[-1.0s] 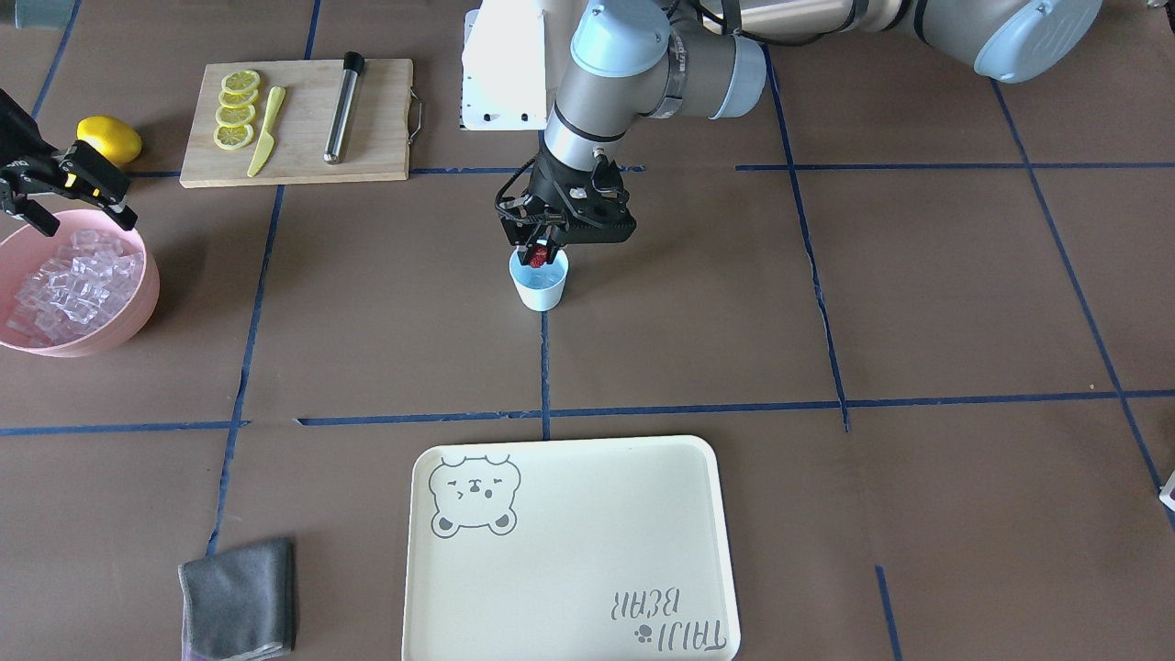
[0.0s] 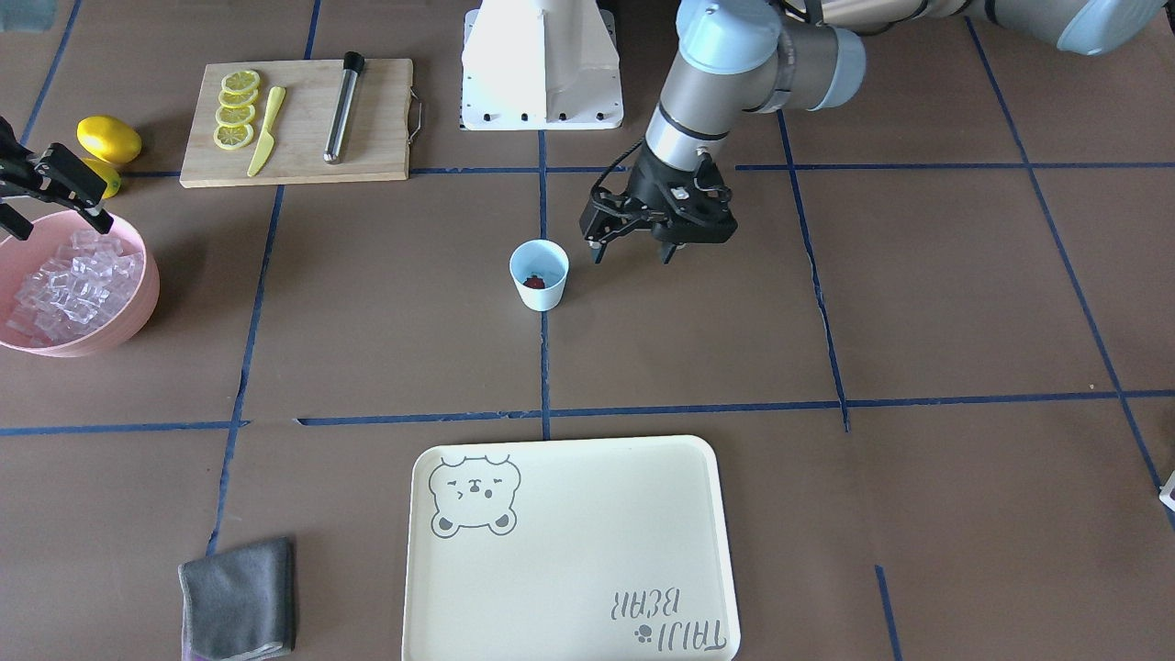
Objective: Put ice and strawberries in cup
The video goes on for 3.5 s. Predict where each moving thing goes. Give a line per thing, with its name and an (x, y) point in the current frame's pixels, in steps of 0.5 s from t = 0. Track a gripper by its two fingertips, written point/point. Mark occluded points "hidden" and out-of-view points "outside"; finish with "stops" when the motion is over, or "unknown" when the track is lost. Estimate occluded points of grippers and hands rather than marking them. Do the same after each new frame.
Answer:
robot's left gripper: (658, 260)/(595, 259) (877, 275)/(811, 268) (1116, 256)/(1043, 240) outside/(1152, 184) outside/(1148, 174) outside/(1151, 177) stops
robot's right gripper: (109, 228)/(35, 234) outside outside outside outside outside outside outside

